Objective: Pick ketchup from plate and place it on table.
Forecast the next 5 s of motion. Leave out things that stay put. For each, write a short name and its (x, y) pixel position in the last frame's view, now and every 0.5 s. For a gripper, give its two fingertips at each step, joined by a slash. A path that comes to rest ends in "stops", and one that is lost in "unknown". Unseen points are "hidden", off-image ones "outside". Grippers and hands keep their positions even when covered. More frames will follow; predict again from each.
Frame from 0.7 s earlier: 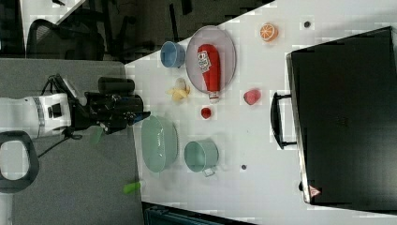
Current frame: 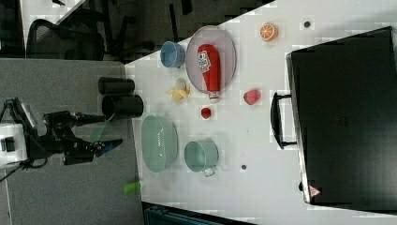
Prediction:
red ketchup bottle: (210, 70) (210, 70) (210, 70) (210, 70) (210, 70) (209, 69) (207, 67) (191, 74) (164, 86) (163, 101) (205, 121)
black robot gripper: (105, 118)/(122, 141) (145, 103)/(161, 121) (179, 88)/(193, 101) (194, 79)/(206, 86) (210, 69)/(219, 71) (209, 68)/(218, 69) (208, 66)/(217, 67) (192, 74)/(202, 74) (165, 87)/(178, 86) (163, 103)/(176, 103) (205, 123)/(216, 125)

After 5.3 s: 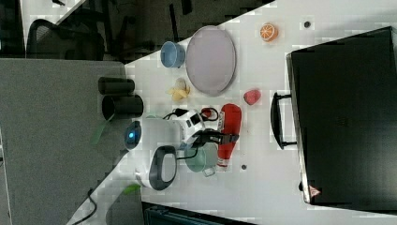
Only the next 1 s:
red ketchup bottle: (228, 132) (237, 136) (243, 142)
black robot gripper: (229, 135)/(239, 137) (218, 130)/(231, 135) (195, 123)/(214, 133)

